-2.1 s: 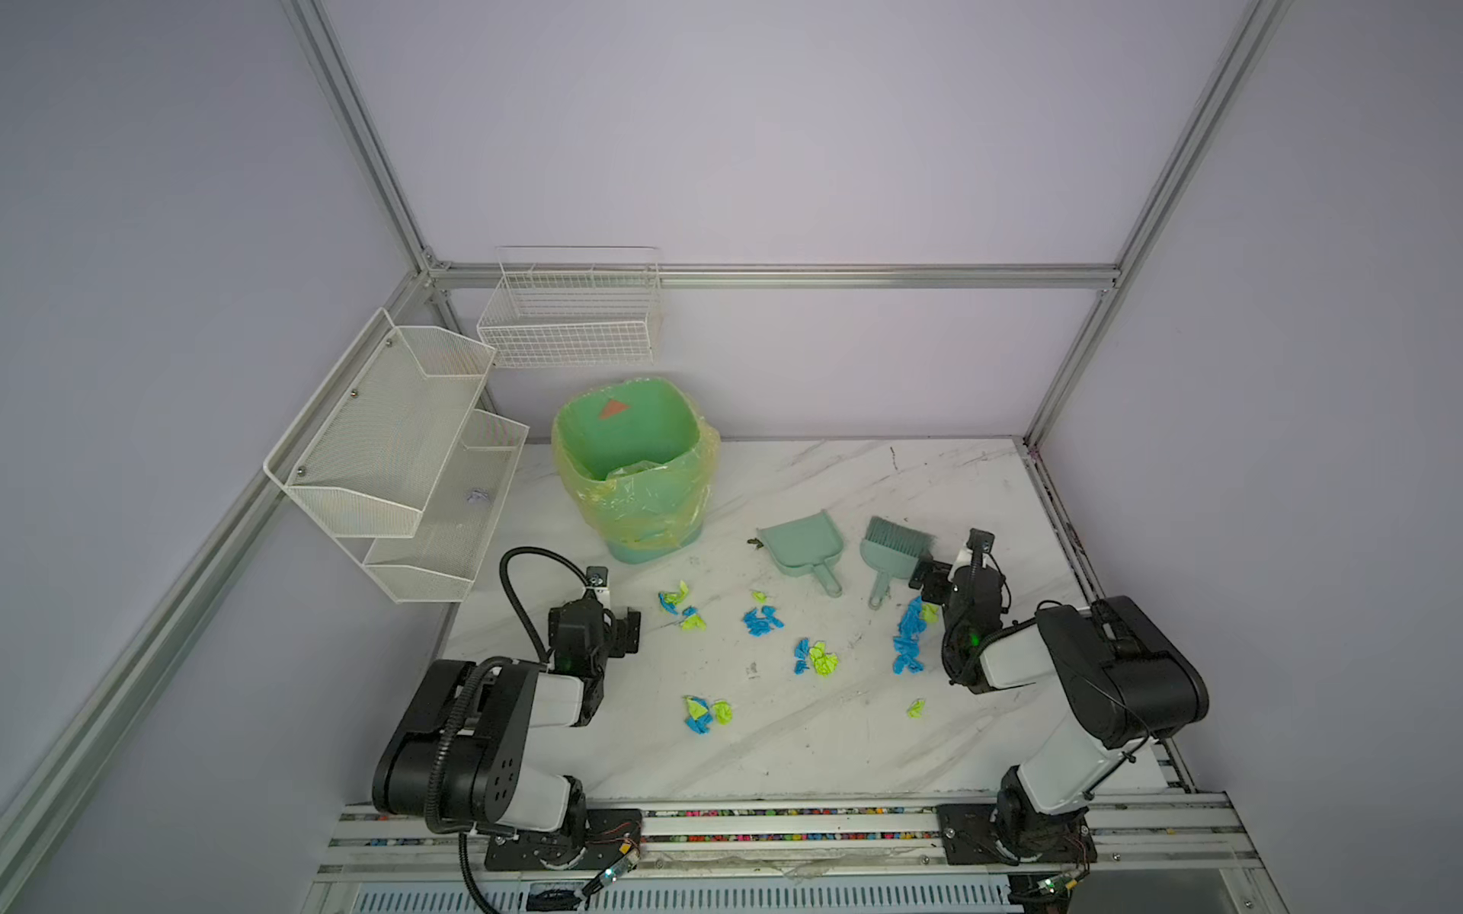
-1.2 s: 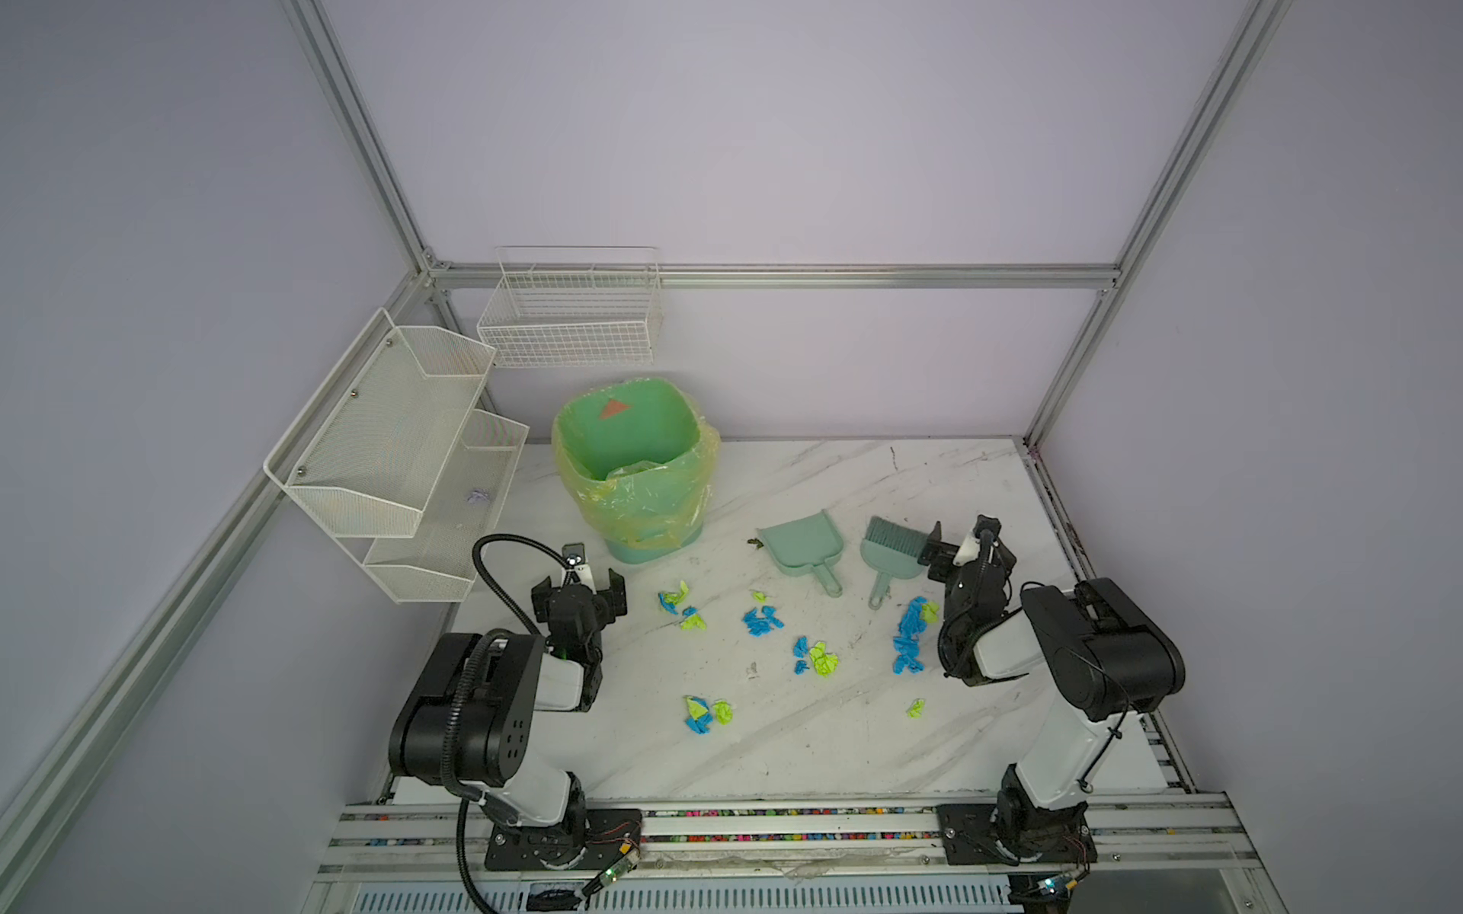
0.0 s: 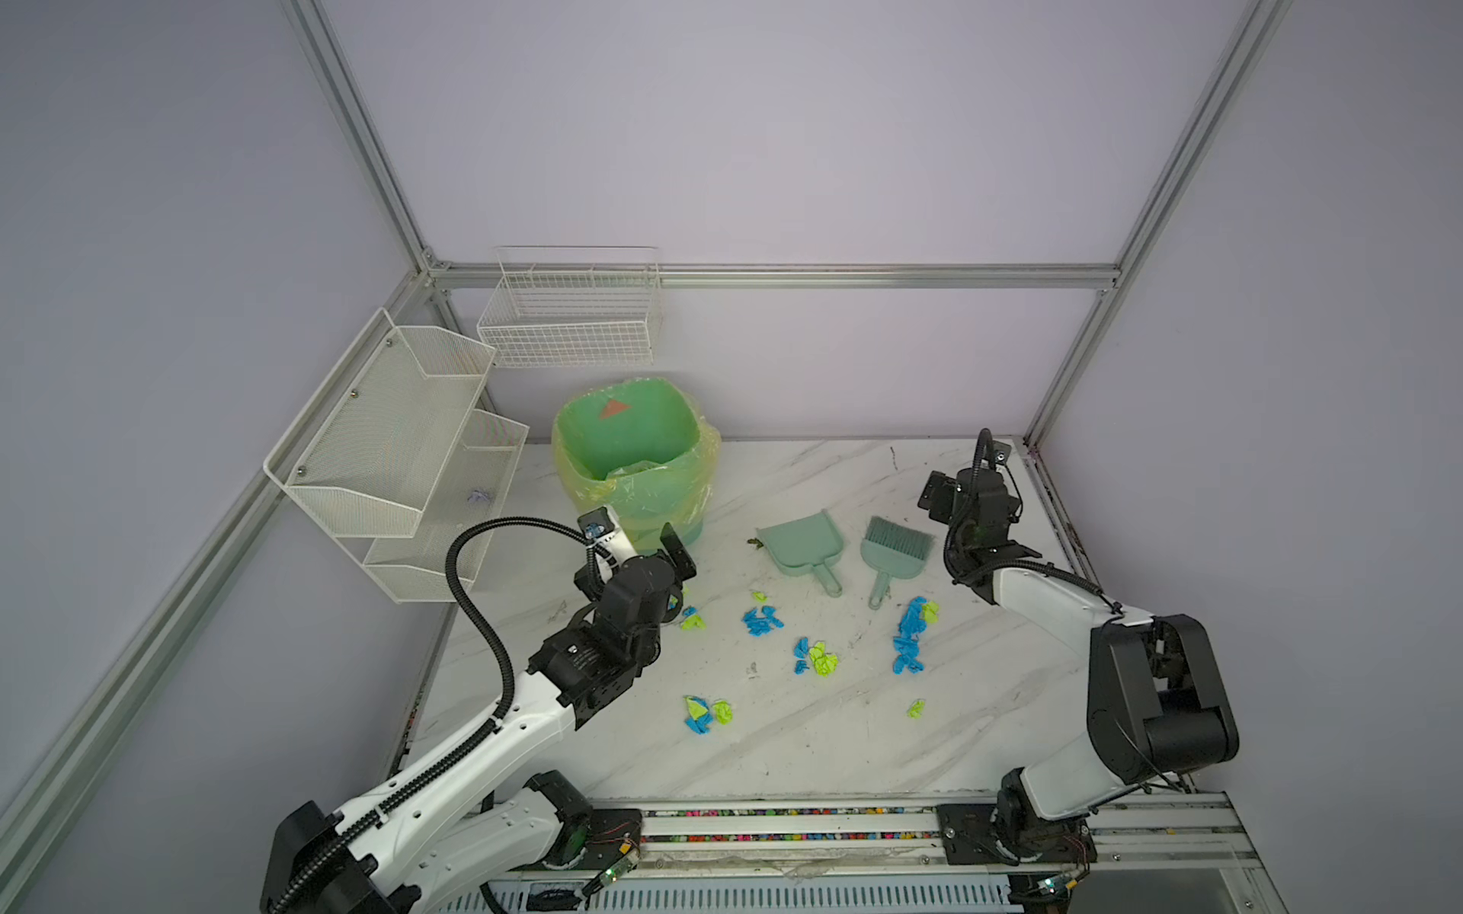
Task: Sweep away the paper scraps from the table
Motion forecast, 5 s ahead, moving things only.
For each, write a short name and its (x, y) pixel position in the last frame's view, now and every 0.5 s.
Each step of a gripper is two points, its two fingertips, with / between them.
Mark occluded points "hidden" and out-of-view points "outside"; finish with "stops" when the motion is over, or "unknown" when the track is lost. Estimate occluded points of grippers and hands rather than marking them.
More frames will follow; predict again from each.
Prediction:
robot's left gripper: (607, 551)/(668, 527) (731, 584)/(789, 570) (833, 539)/(890, 536) (845, 525)/(898, 529) (858, 512)/(903, 520) (863, 524)/(900, 533) (866, 525)/(897, 533) (873, 524)/(906, 534) (877, 527)/(903, 535) (880, 531)/(893, 535) (882, 531)/(883, 531)

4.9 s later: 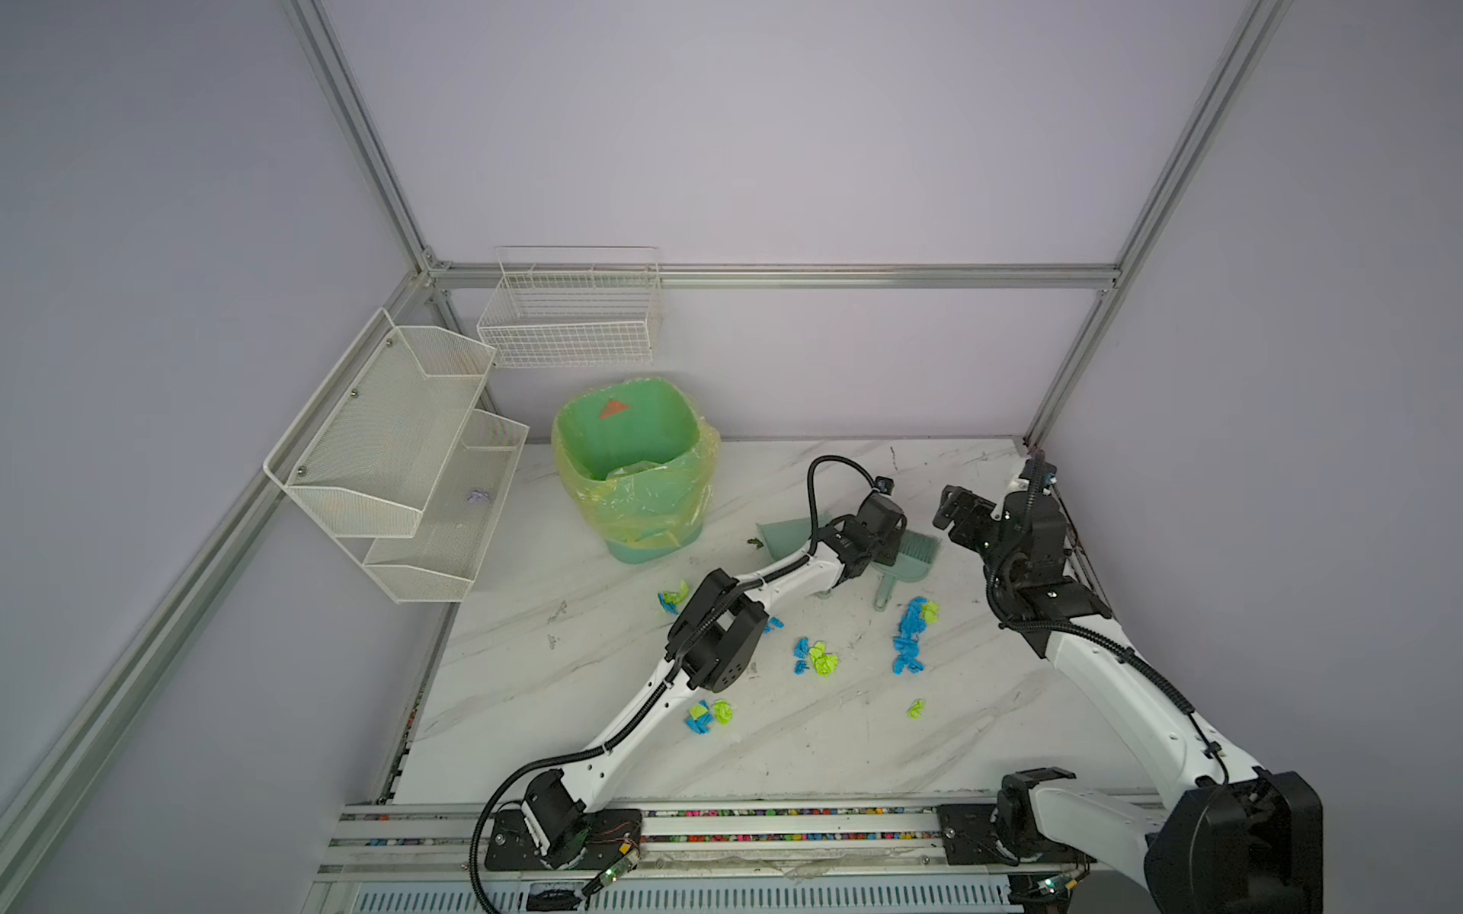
green hand brush: (901, 560) (901, 560) (891, 512) (881, 484) (871, 468) (861, 452) (861, 445) (866, 438) stops
robot's left gripper: (882, 531)/(883, 532) (882, 529)/(883, 529) (888, 468)/(890, 468) (874, 455)/(876, 455) (870, 443)/(872, 443) (867, 423)/(868, 423) (867, 417)/(868, 417) stops
robot's right gripper: (947, 489)/(997, 513) (947, 492)/(998, 515) (935, 494)/(981, 517) (911, 511)/(946, 535) (902, 525)/(917, 555) (908, 525)/(903, 559) (896, 521)/(881, 555) (875, 537)/(858, 571) (888, 499)/(865, 527) (887, 483)/(863, 510) (884, 475)/(863, 496)

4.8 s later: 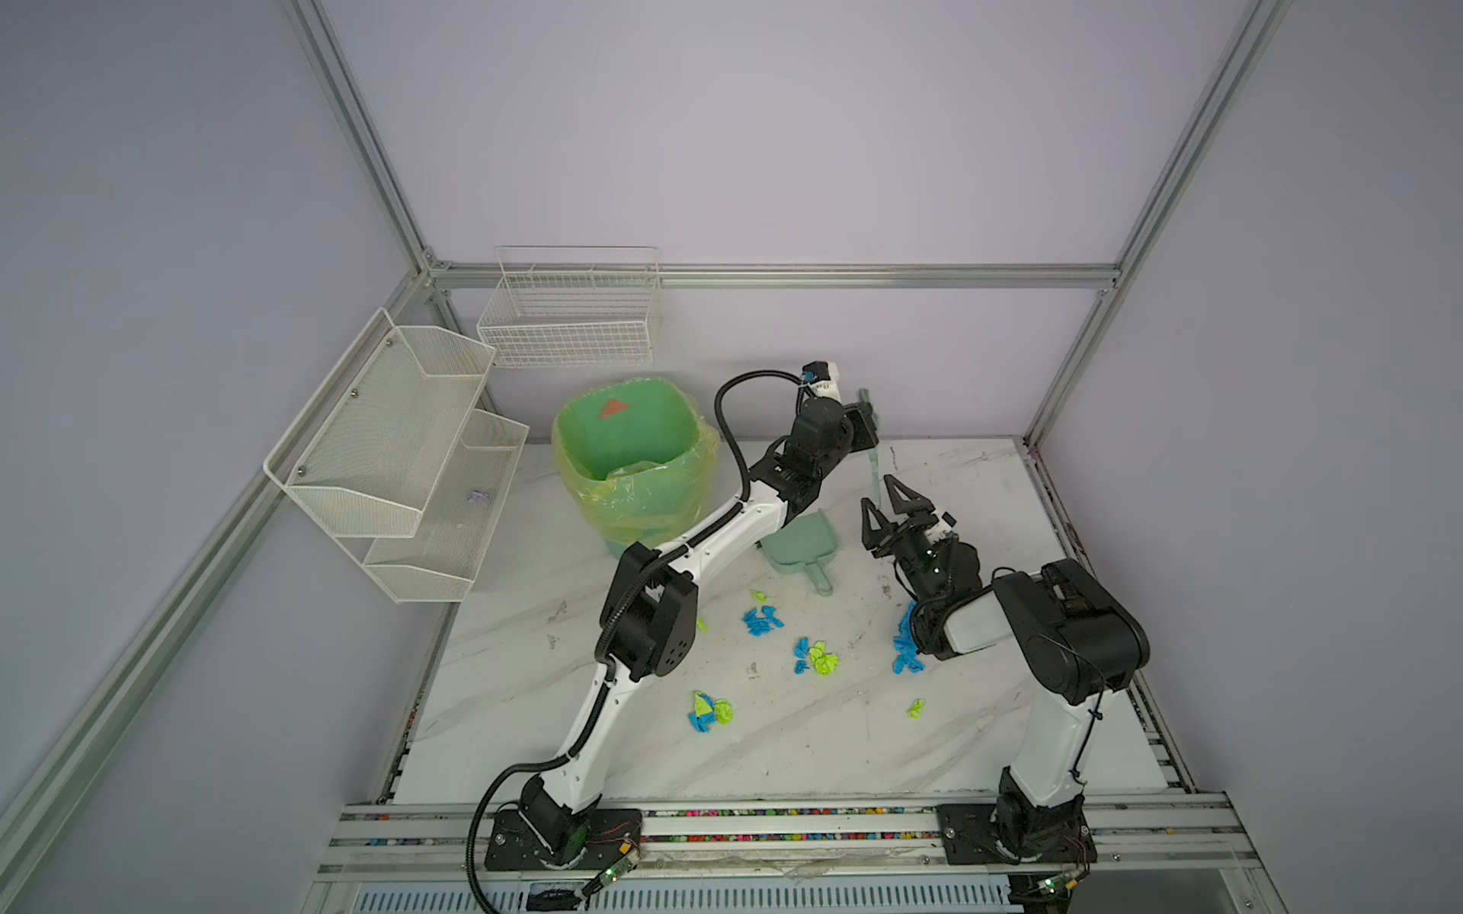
green hand brush: (869, 432) (866, 439) (880, 459) (875, 473) (862, 468) (857, 457) stops
robot's left gripper: (869, 404)/(870, 404) (868, 411)/(869, 411) (866, 419)/(867, 419) (842, 417)/(873, 407) (808, 456)/(844, 433) (844, 465)/(857, 453) stops
robot's right gripper: (885, 478)/(862, 502) (885, 480)/(866, 499) (883, 491)/(880, 494) (879, 502)/(876, 505) (869, 504)/(867, 508) (866, 495)/(864, 498) (866, 489)/(862, 495) (888, 489)/(878, 505) (884, 494)/(874, 511) (874, 475)/(865, 487) (868, 479)/(861, 489)

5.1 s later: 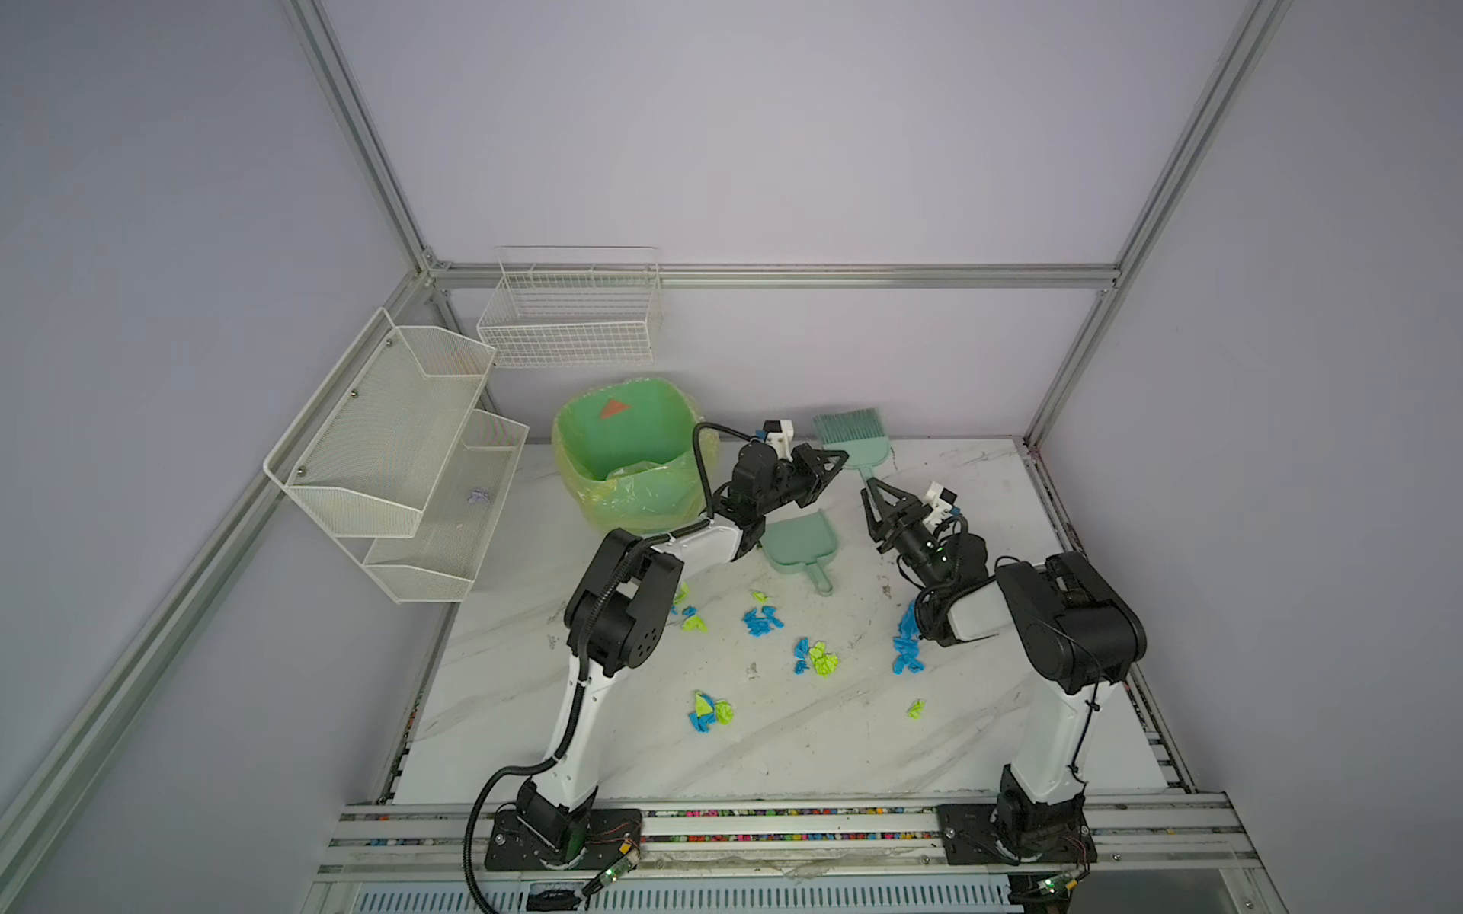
green hand brush: (855, 448) (854, 449) (854, 446) (897, 417) (941, 407) (972, 430) (1003, 452) stops
robot's left gripper: (845, 457)/(846, 455) (845, 457)/(846, 455) (846, 454)/(847, 452) (834, 472)/(853, 443) (836, 487)/(880, 469) (788, 567)/(843, 553) (783, 601)/(827, 589) (785, 612)/(816, 604) (790, 591)/(821, 580) (791, 594)/(819, 585) (803, 592)/(818, 587)
robot's right gripper: (868, 481)/(862, 492) (869, 484)/(865, 490) (871, 482)/(869, 484) (888, 473)/(886, 476) (965, 422)/(966, 425) (985, 479)/(989, 482) (1006, 487)/(1011, 490) stops

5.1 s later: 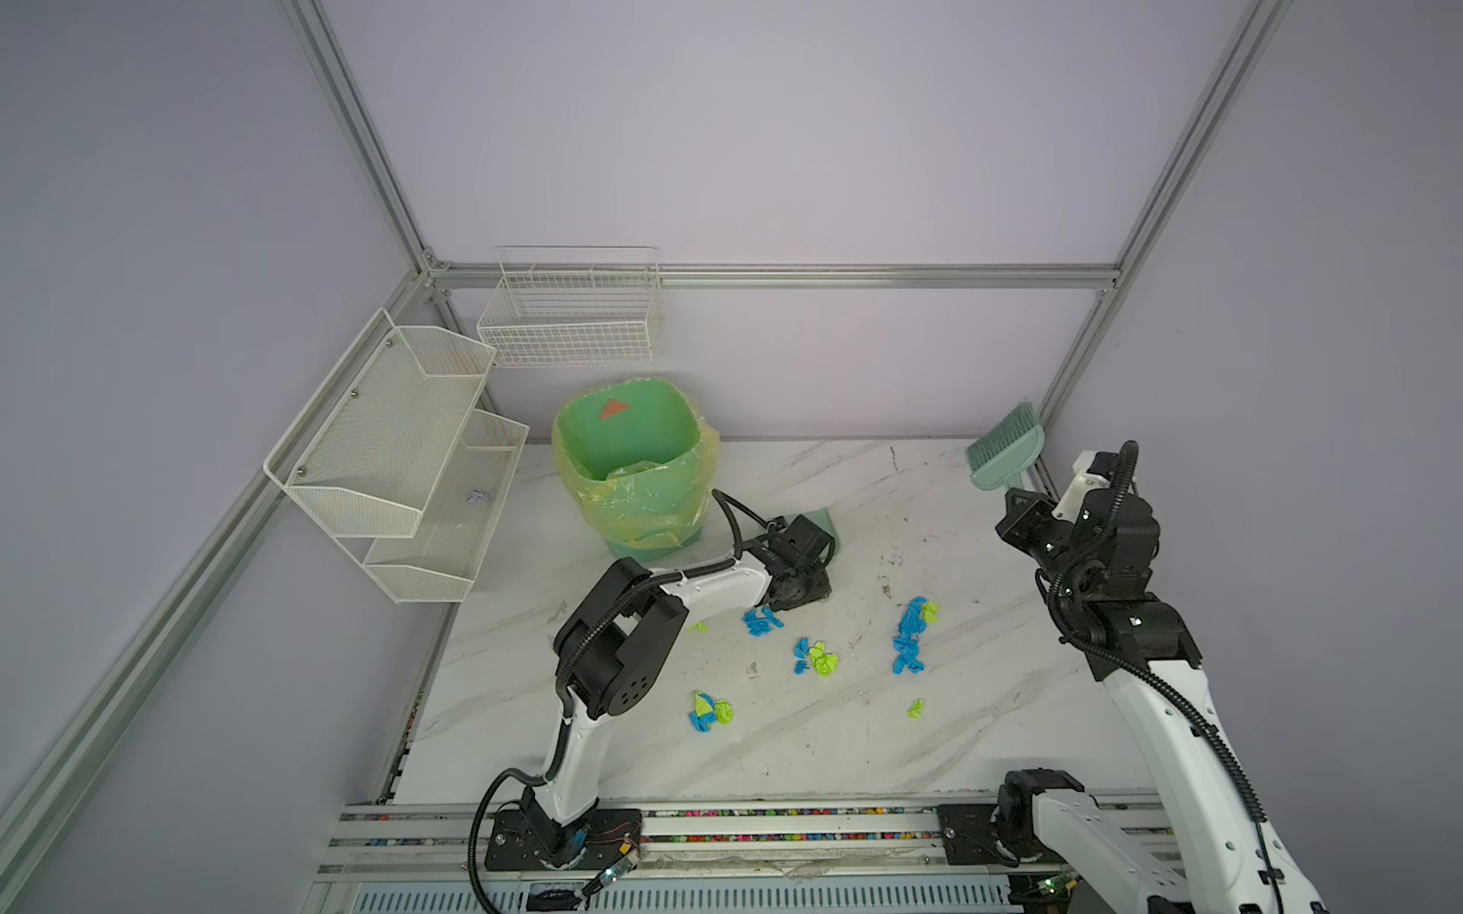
green hand brush: (1008, 457) (1008, 461) (1007, 479) (1006, 498) (989, 528) (973, 558) (955, 572) (936, 581) (905, 588) (889, 562) (884, 544)
green dustpan: (805, 544) (810, 544) (824, 546) (839, 548) (838, 583) (837, 617) (845, 634) (855, 646) (866, 642) (870, 632) (870, 626)
blue paper scraps: (910, 626) (910, 626) (910, 626) (910, 626) (910, 626) (910, 626) (908, 624) (906, 622) (889, 631) (874, 631) (870, 628)
robot's left gripper: (805, 591)/(817, 586) (812, 587)/(813, 587) (815, 581)/(816, 580) (810, 576)/(812, 577) (797, 591)/(798, 591) (792, 626)/(793, 626) (800, 652)/(801, 653) (809, 649)/(810, 650) (819, 645)/(820, 646) stops
robot's right gripper: (1011, 492)/(1015, 495) (1011, 493)/(1015, 495) (1010, 498)/(1015, 501) (1011, 523)/(1017, 525) (1002, 555)/(1007, 557) (971, 577)/(978, 578) (970, 587)/(976, 589) (952, 593)/(958, 594) (917, 602)/(922, 603) (897, 584)/(902, 585) (910, 545)/(916, 546)

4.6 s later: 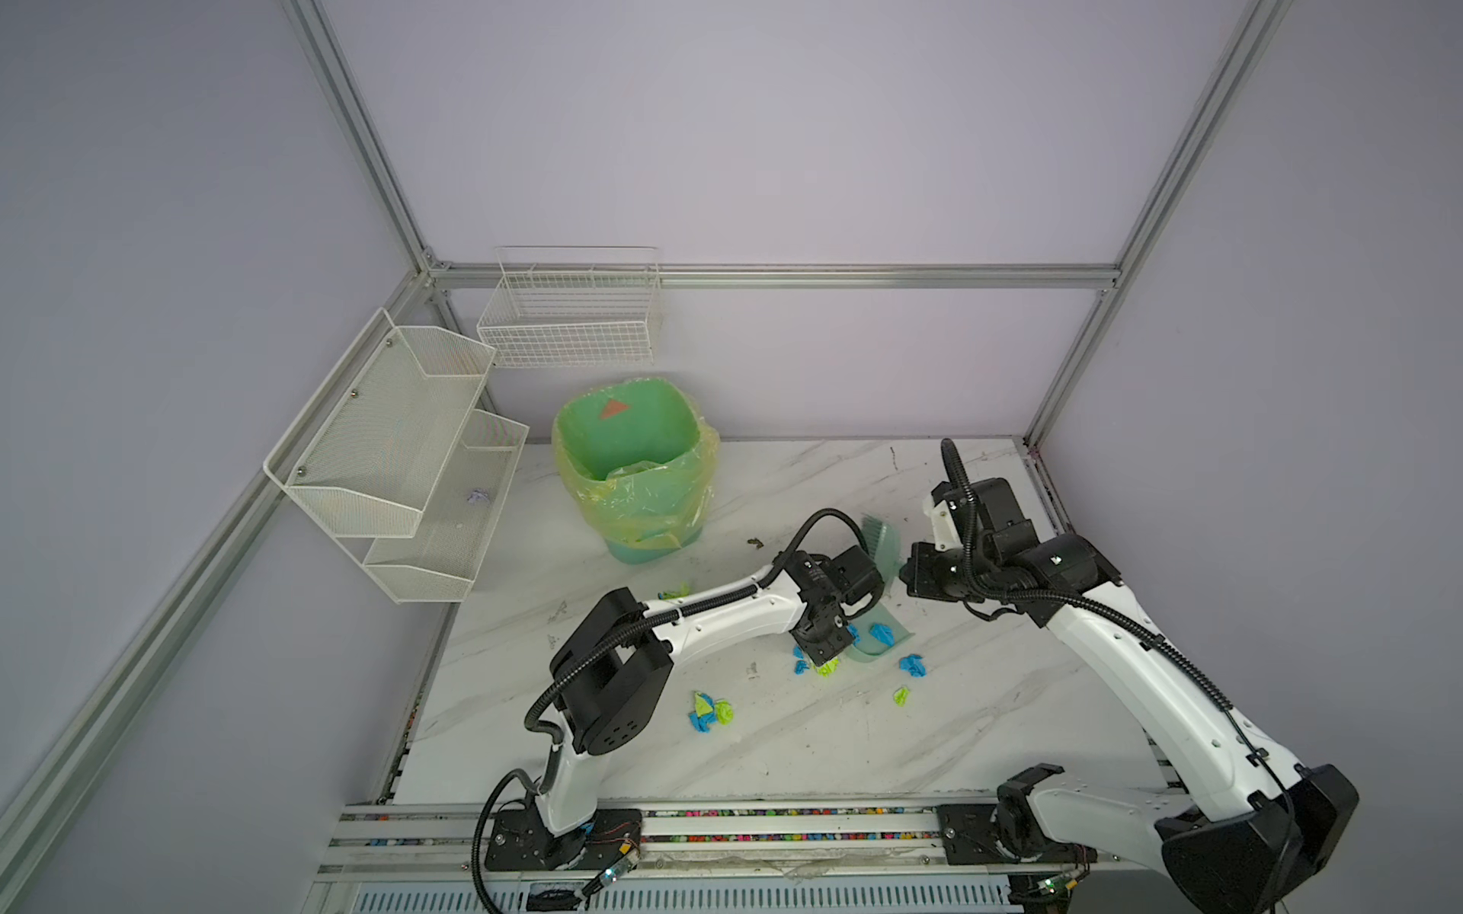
green hand brush: (887, 555) (883, 541) (878, 545) (875, 567) (885, 546) (913, 532) (903, 534) (898, 532) (896, 526) (896, 526) (915, 514)
green dustpan: (871, 631) (870, 625) (866, 621) (861, 618) (856, 613) (853, 605) (853, 601) (853, 596) (848, 596) (848, 596) (833, 560)
blue paper scraps: (871, 631) (870, 628) (867, 624) (863, 618) (858, 609) (857, 602) (857, 597) (857, 592) (853, 592) (853, 592) (839, 552)
robot's left gripper: (818, 638)/(819, 639) (818, 634)/(819, 635) (813, 637)/(813, 638) (814, 624)/(814, 626) (808, 625)/(809, 627) (805, 620)/(805, 621) (807, 616)/(808, 617) (809, 610)/(810, 611) (806, 608)/(807, 609) (806, 609)/(807, 610) (798, 578)/(799, 578)
robot's right gripper: (900, 575)/(906, 576) (903, 550)/(909, 550) (877, 561)/(883, 560) (874, 578)/(880, 578) (890, 566)/(896, 566) (927, 554)/(934, 554) (912, 558)/(919, 558) (910, 557)/(917, 557) (906, 556)/(912, 556) (907, 552)/(913, 552) (936, 530)/(942, 531)

